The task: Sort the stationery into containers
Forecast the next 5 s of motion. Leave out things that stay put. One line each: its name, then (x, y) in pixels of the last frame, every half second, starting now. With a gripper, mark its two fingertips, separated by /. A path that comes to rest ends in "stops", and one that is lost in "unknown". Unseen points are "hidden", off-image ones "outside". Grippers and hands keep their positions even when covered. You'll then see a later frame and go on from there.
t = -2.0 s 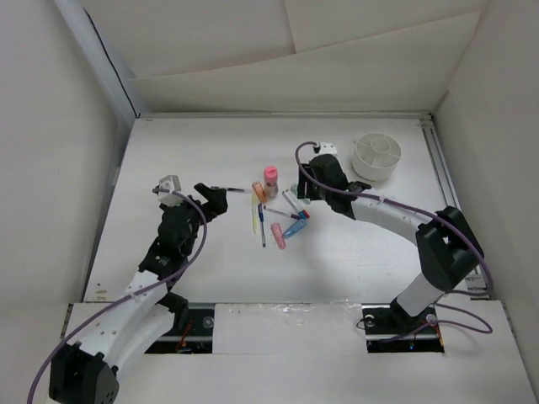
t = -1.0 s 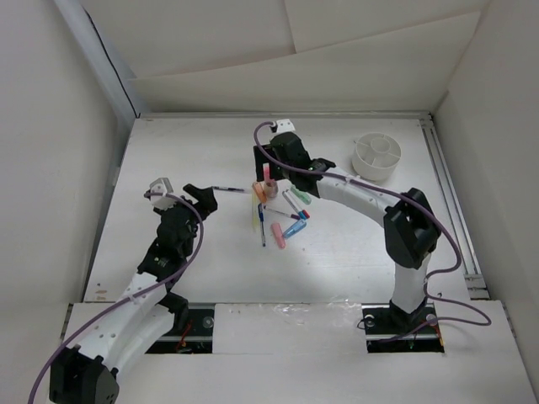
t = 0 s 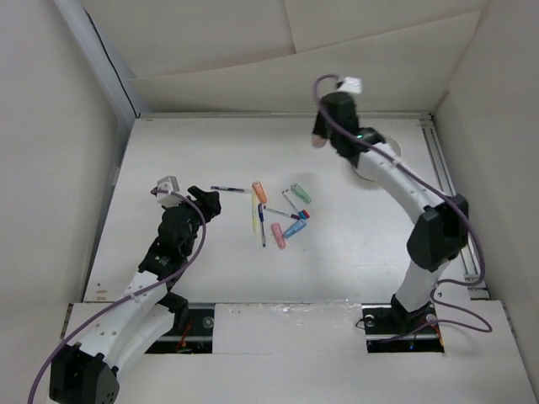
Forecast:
clear tube with pink cap: (322, 130) (383, 111) (384, 123) (384, 135) (379, 143) stops
green mini highlighter: (301, 194) (301, 194) (301, 194) (301, 194) (301, 194) (301, 194) (301, 194) (301, 194) (301, 194) (304, 186) (380, 121)
right gripper: (314, 135)/(328, 137) (375, 108)/(388, 117) (376, 118)/(389, 128) (376, 128)/(390, 139) (368, 137)/(382, 146) (299, 177)/(312, 178) (291, 198)/(307, 196) (291, 191)/(305, 189) (294, 191)/(306, 189) (299, 183)/(308, 181) (376, 118)/(384, 124)

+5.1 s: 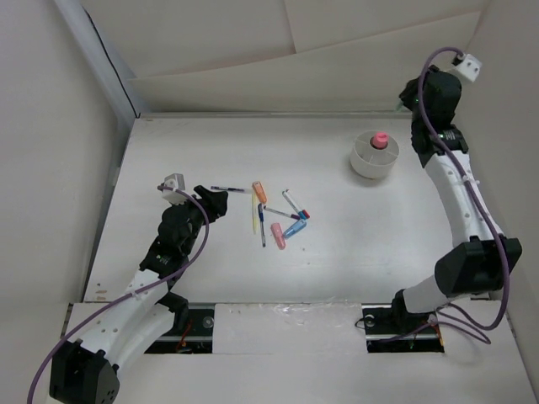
green mini highlighter: (403, 102) (401, 131) hidden hidden hidden hidden hidden hidden hidden hidden hidden
right gripper: (400, 98)/(408, 106) (395, 129)/(401, 138) (387, 135)/(394, 144) (379, 137)/(387, 146) (382, 136)/(390, 147) (353, 147)/(361, 158) (257, 184)/(271, 181) (254, 180)/(268, 177) (252, 187)/(265, 183) (254, 186)/(265, 183) (256, 185)/(265, 183)

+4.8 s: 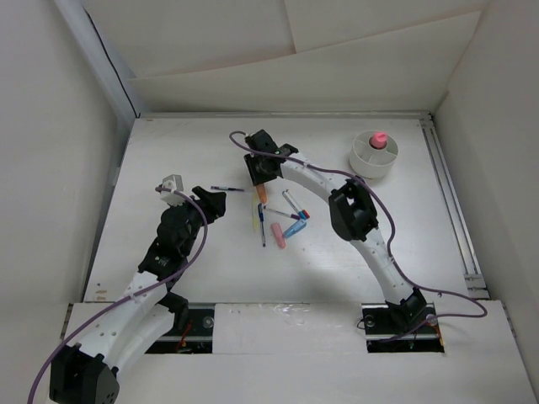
orange mini highlighter: (261, 192) (262, 192) (264, 191) (274, 175) (299, 133) (357, 120) (399, 128) hidden hidden hidden hidden
right gripper: (255, 185)/(264, 183) (256, 185)/(266, 183) (258, 186)/(268, 183) (269, 169)/(279, 168) (296, 126)/(305, 128) (356, 112)/(363, 119) (396, 122)/(402, 130) (384, 129)/(391, 138) (379, 132)/(387, 142) stops

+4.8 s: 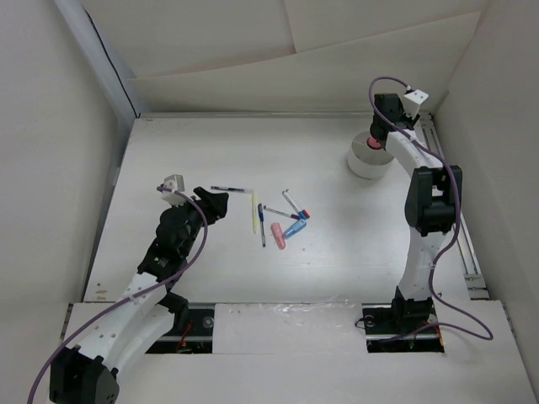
pink mini highlighter: (278, 236) (278, 236) (278, 236) (278, 236) (278, 236) (279, 236) (283, 213) (319, 171) (396, 115) hidden (387, 144)
right gripper: (371, 134)/(383, 143) (380, 127)/(389, 140) (327, 160)/(340, 165) (266, 237)/(284, 232) (266, 235)/(282, 230) (270, 232)/(282, 229) (277, 208)/(288, 207) (316, 163)/(325, 167) (396, 108)/(402, 118) (391, 124)/(397, 134) (380, 132)/(389, 140)

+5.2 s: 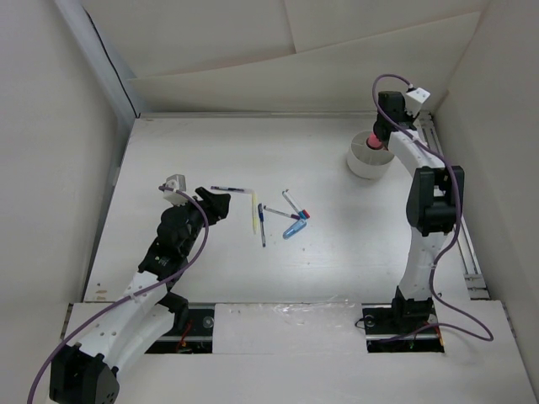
right gripper: (376, 134)/(385, 141) (383, 125)/(393, 137) (391, 116)/(401, 133) (345, 159)/(360, 170) (294, 209)/(310, 211) (292, 220)/(308, 222) (294, 224)/(305, 226) (291, 220)/(305, 222) (292, 220)/(306, 222) (292, 223)/(307, 225) (297, 226)/(307, 228)

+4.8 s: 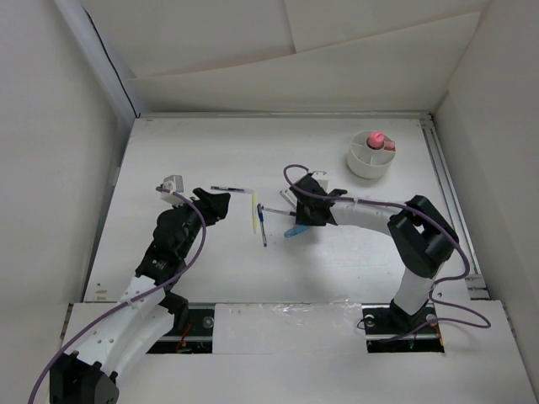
blue mini highlighter: (297, 230) (298, 233) (299, 237) (300, 237) (301, 240) (300, 243) (300, 222) (339, 165) (396, 118) hidden hidden
right gripper: (297, 224)/(307, 226) (296, 229)/(307, 231) (294, 236)/(306, 237) (285, 240)/(299, 237) (286, 240)/(299, 234) (288, 237)/(299, 232) (291, 213)/(301, 212) (336, 153)/(345, 159) (396, 108)/(404, 117) (380, 121)/(389, 130) (366, 132)/(376, 141)

